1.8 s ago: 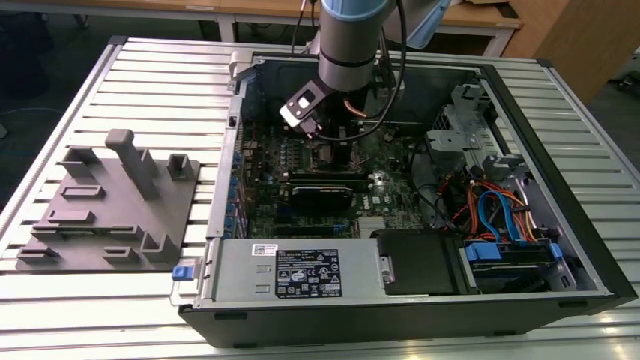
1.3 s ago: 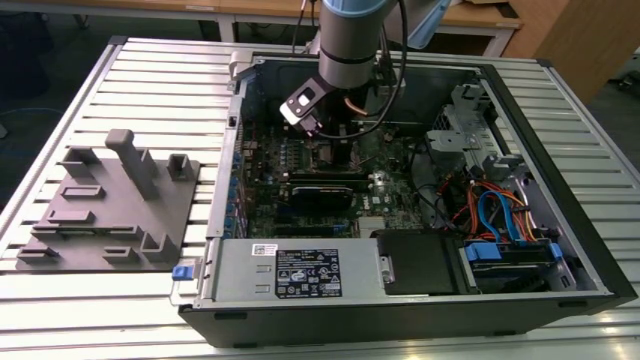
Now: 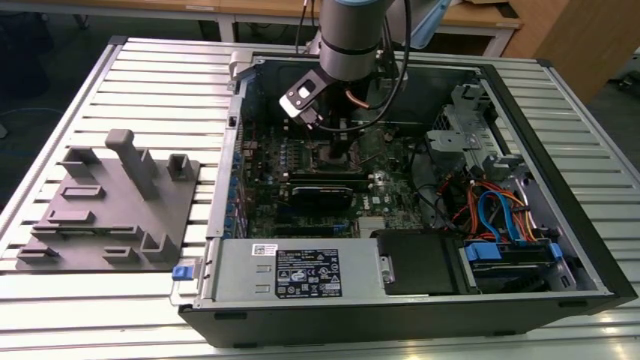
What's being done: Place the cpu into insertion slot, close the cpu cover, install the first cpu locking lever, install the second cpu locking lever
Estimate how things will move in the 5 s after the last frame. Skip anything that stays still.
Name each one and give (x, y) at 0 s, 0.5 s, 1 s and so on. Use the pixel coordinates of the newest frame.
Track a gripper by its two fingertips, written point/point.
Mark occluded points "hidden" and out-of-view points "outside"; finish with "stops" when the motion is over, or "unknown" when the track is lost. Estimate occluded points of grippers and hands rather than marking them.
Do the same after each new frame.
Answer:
gripper: (334, 162)/(332, 145) (334, 159)/(333, 151) (333, 155)/(333, 154) (333, 155)/(333, 155) (333, 155)/(333, 154) (333, 154)/(333, 154) (333, 153)/(333, 153) (334, 150)/(334, 150) (334, 146)/(334, 146) (335, 143)/(335, 143) (336, 140)/(336, 140)

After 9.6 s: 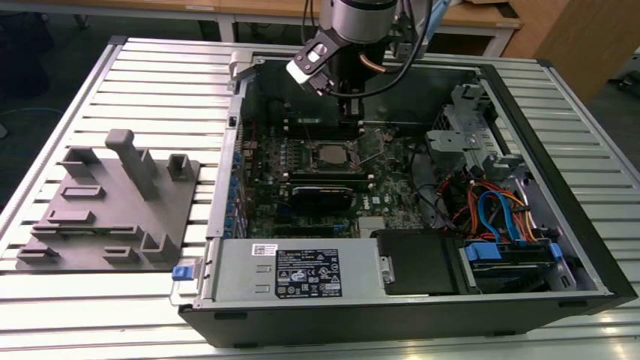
gripper: (343, 134)/(343, 134) (347, 134)/(347, 134) (349, 136)/(349, 135) (351, 137)/(351, 137) (357, 137)/(357, 137) (363, 137)/(363, 137) (367, 137)/(367, 137) (367, 137)/(367, 137) (367, 137)/(367, 137) (371, 138)/(371, 138) (376, 138)/(376, 138)

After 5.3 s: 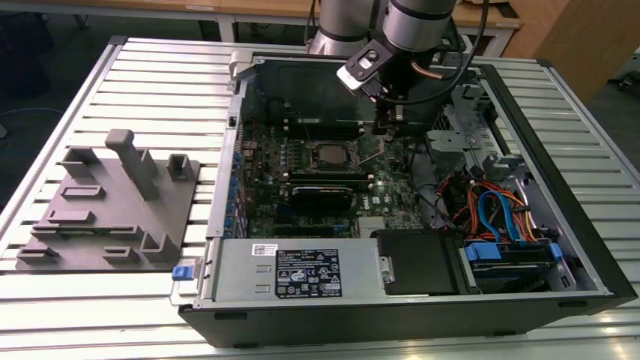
gripper: (376, 138)/(376, 138) (377, 138)/(377, 138) (377, 138)/(377, 138) (379, 138)/(379, 138) (384, 139)/(384, 138) (390, 140)/(390, 140) (392, 141)/(392, 141) (392, 143)/(392, 143) stops

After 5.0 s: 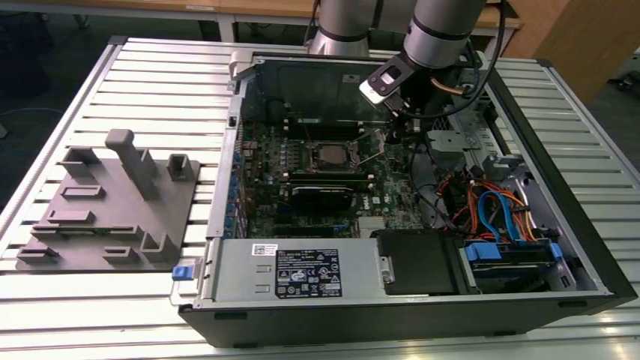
gripper: (391, 147)/(391, 146) (390, 147)/(390, 146) (387, 147)/(387, 146) (384, 147)/(384, 146) (380, 147)/(380, 146) (378, 147)/(378, 146) stops

